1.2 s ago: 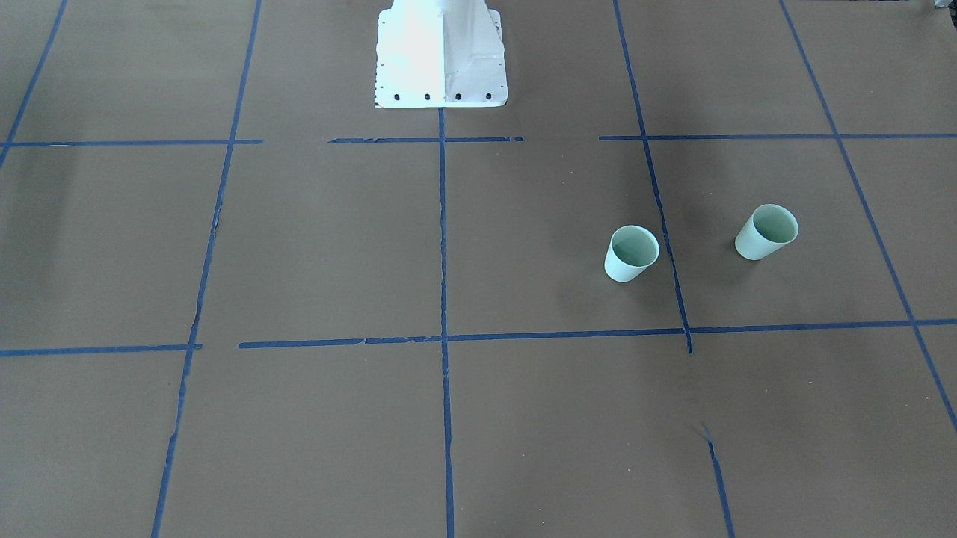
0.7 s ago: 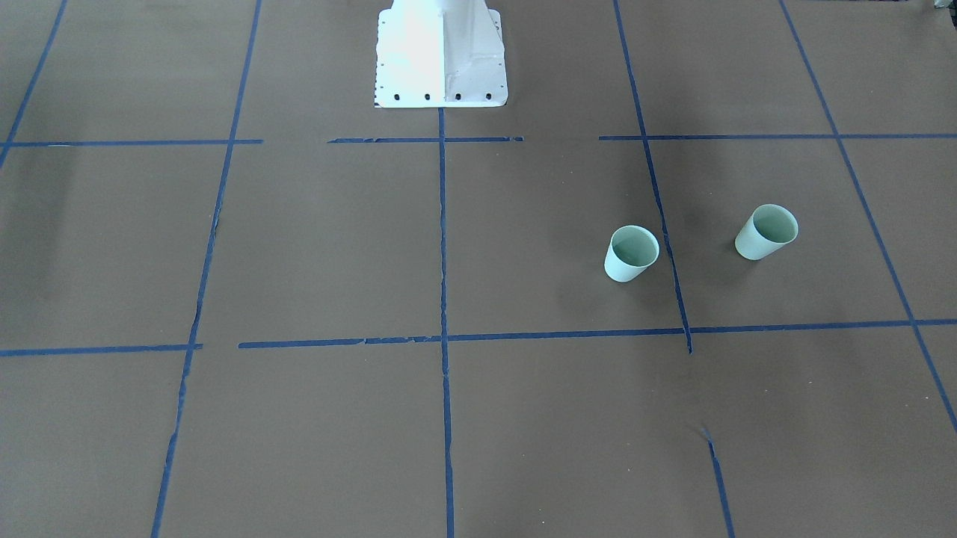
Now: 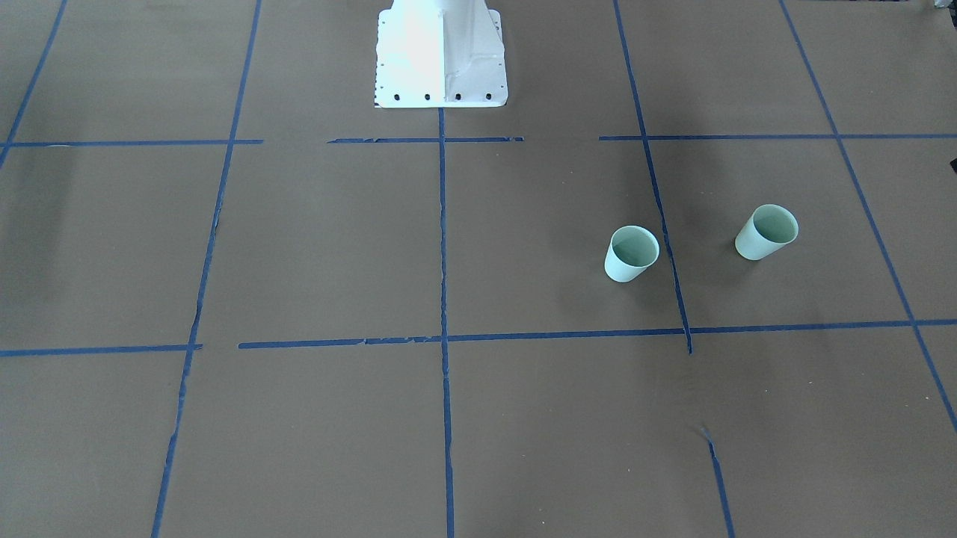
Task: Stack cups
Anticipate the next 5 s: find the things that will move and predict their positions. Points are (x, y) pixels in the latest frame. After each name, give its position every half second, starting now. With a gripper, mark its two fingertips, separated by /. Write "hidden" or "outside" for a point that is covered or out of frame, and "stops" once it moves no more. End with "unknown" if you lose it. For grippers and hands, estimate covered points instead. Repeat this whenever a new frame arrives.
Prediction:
mint green cup: (766, 232) (766, 232) (766, 232) (766, 232) (763, 229) (756, 228) (698, 236) (674, 235) (662, 232) (651, 228) (642, 236)
robot's left gripper: outside/(955, 171) (879, 200)/(837, 206) (832, 211)/(792, 223) (808, 213)/(768, 224) (789, 219)/(770, 225) (763, 215)/(762, 216) (707, 225)/(706, 225) (664, 217)/(662, 218) stops

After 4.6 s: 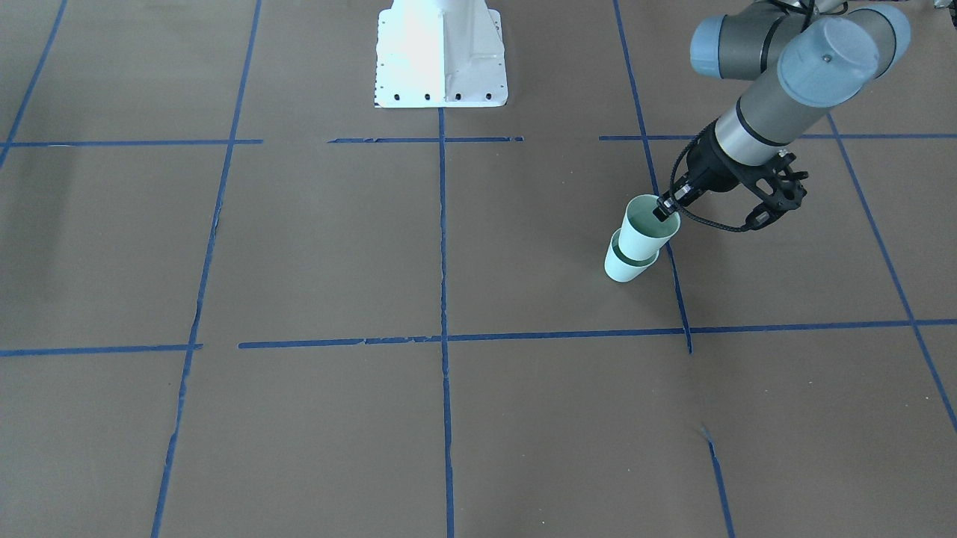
mint green cup: (648, 227) (639, 240) (634, 248) stops
robot's left gripper: (660, 216)/(658, 216) (662, 215)/(656, 219) (670, 211)/(657, 221) (788, 205)/(771, 211) (955, 175)/(924, 176) outside outside outside outside stops

